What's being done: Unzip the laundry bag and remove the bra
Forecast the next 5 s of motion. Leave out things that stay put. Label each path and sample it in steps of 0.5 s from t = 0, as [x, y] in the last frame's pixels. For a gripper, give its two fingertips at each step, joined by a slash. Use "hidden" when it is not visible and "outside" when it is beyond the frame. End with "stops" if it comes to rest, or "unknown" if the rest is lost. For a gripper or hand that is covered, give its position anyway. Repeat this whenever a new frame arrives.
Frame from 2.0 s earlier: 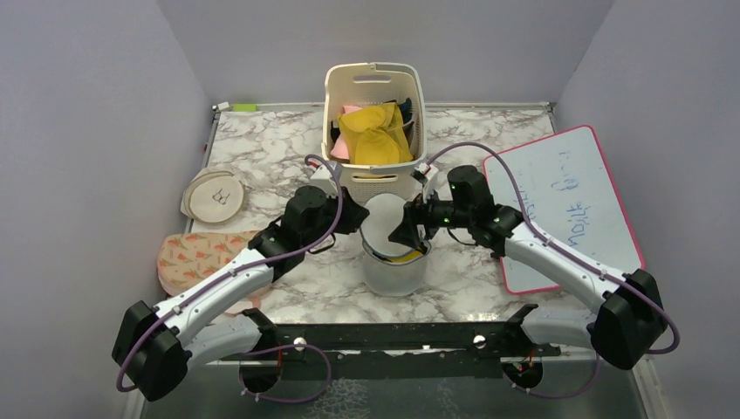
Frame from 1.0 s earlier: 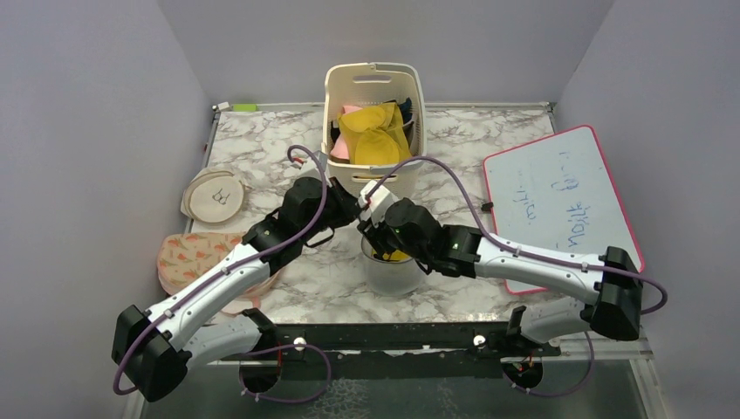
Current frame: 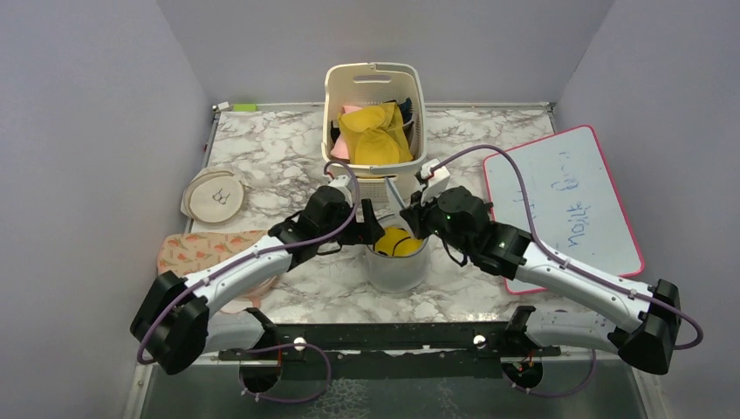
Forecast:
robot's left gripper: [359, 231]/[384, 232] [373, 236]/[376, 236] [367, 232]/[369, 232] [370, 231]/[372, 231] [374, 224]/[376, 225] [375, 224]/[377, 225] [378, 223]/[380, 224] [377, 222]/[384, 226] [367, 200]/[389, 216] [404, 228]/[412, 237] [400, 233]/[412, 242]
robot's right gripper: [401, 210]/[403, 210] [426, 205]/[429, 205] [459, 214]/[487, 216] [441, 221]/[474, 222] [418, 218]/[443, 209] [413, 242]/[436, 235] [415, 238]/[428, 236] [418, 228]/[419, 228] [415, 226]/[416, 225] stops

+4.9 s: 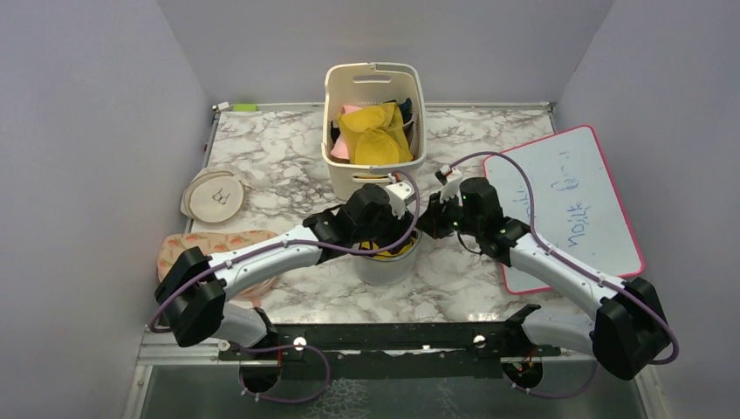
yellow bra with black straps: [387, 243] [390, 248] [392, 249] [393, 249] [394, 248] [394, 248] [394, 245] [394, 242] [394, 236] [395, 220] [405, 198]
robot's left gripper: [401, 231]/[411, 240] [406, 241]/[419, 251] [404, 242]/[421, 252] [408, 244]/[415, 248] [409, 234]/[411, 236] [407, 226]/[409, 228] [410, 217]/[412, 219] [411, 201]/[413, 203] [410, 185]/[412, 188] [412, 163]/[414, 165] [422, 110]/[425, 113]

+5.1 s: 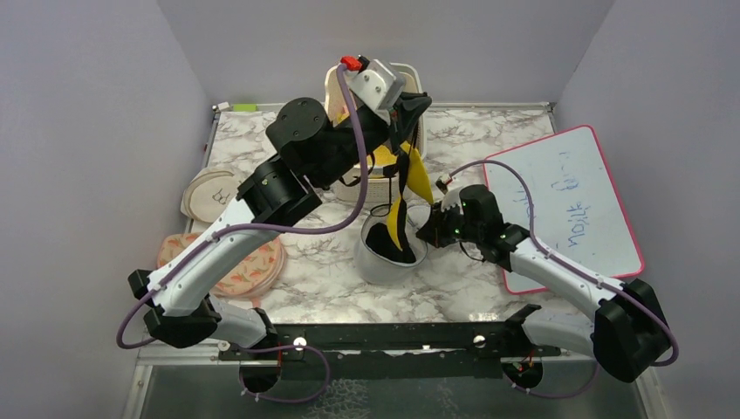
yellow bra with black straps: [407, 193] [406, 140] [394, 121] [389, 131] stops
robot's left gripper: [427, 95]/[430, 98] [424, 18]/[428, 20] outside [404, 38]/[407, 39] [385, 82]/[388, 83] [355, 98]/[390, 107] [340, 115]/[378, 126] [390, 202]/[409, 216] [391, 237]/[408, 250] [390, 249]/[407, 259] [389, 249]/[409, 261]
robot's right gripper: [417, 233]/[418, 233] [418, 234]/[418, 234] [418, 233]/[419, 233] [419, 229]/[420, 229] [418, 232]/[419, 231] [417, 234]/[418, 234] [416, 232]/[417, 232] [418, 234]/[419, 233] [420, 232]/[421, 232] [418, 242]/[424, 240] [410, 256]/[417, 254]

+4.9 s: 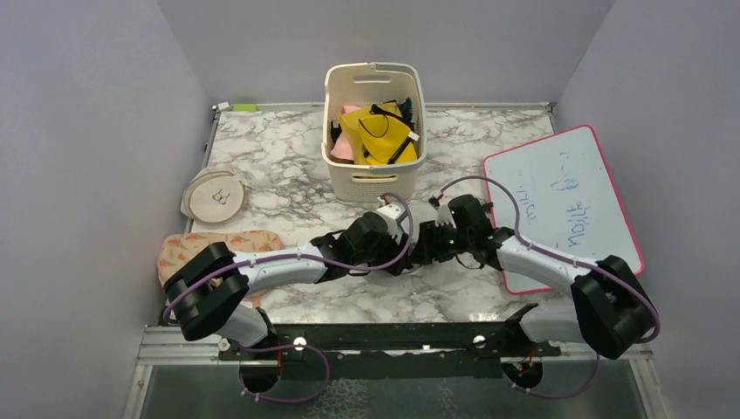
black bra: [393, 255] [391, 258] [390, 253] [390, 249] [390, 246] [392, 242] [393, 241] [392, 242] [393, 239] [393, 240] [394, 246]
robot's left gripper: [389, 249]/[409, 261] [385, 255]/[403, 265] [379, 239]/[405, 251] [381, 234]/[393, 239] [381, 234]/[392, 238] [388, 234]/[413, 241] [397, 231]/[414, 236] [401, 234]/[403, 235] [395, 228]/[397, 229] [395, 222]/[400, 226] [395, 253]/[402, 257]
robot's right gripper: [410, 258]/[421, 255] [414, 264]/[415, 264] [413, 256]/[414, 255] [411, 249]/[412, 248] [411, 248]/[412, 247] [411, 244]/[412, 244] [413, 245]/[414, 245] [414, 247]/[415, 247] [417, 245]/[418, 245] [417, 245]/[418, 245] [416, 262]/[422, 261]

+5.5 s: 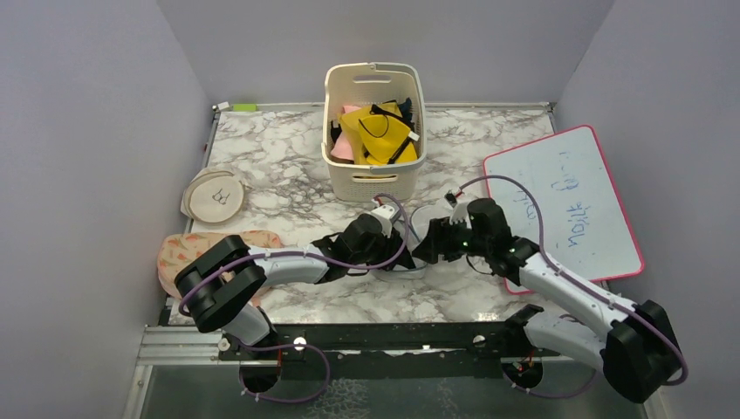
robot's left gripper: [394, 253]/[402, 258] [391, 254]/[400, 258] [389, 253]/[399, 258] [383, 245]/[398, 252] [390, 227]/[402, 231] [391, 224]/[403, 228] [392, 225]/[394, 226] [395, 217]/[398, 219] [392, 211]/[394, 213] [392, 213]/[399, 218] [395, 236]/[407, 240]
robot's right gripper: [413, 252]/[430, 247] [400, 232]/[416, 224] [398, 230]/[408, 224] [408, 218]/[409, 218] [406, 220]/[408, 220] [407, 218]/[408, 218] [406, 221]/[407, 221] [407, 223]/[408, 222] [408, 224]/[409, 224] [410, 224]/[411, 224] [411, 217]/[412, 217]

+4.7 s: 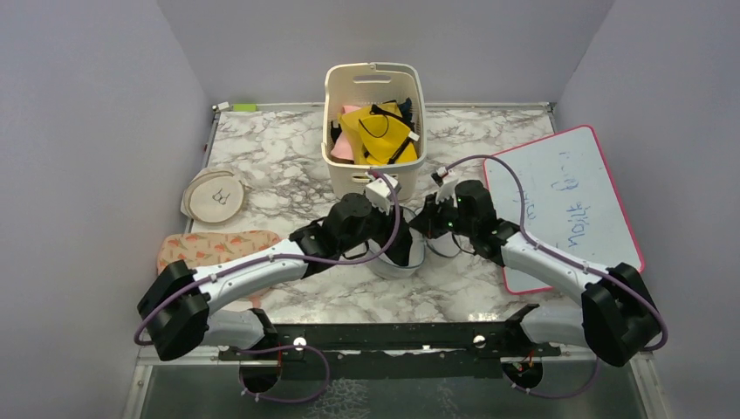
white mesh laundry bag: [407, 241] [409, 240] [412, 239] [414, 240] [416, 243] [419, 243] [421, 241] [423, 244] [424, 249] stops
robot's left gripper: [396, 216]/[409, 225] [393, 232]/[409, 238] [389, 227]/[418, 232] [400, 226]/[404, 227] [398, 233]/[401, 234] [409, 223]/[411, 224] [409, 225]/[411, 227] [420, 221]/[422, 223] [406, 220]/[408, 222] stops
robot's right gripper: [409, 223]/[410, 222] [411, 219]/[411, 219] [413, 215]/[414, 215] [415, 227]/[416, 226] [420, 231]/[421, 231] [415, 231]/[416, 231] [424, 226]/[426, 226] [417, 226]/[426, 222] [426, 221]/[444, 215] [413, 237]/[427, 232] [411, 233]/[412, 232]

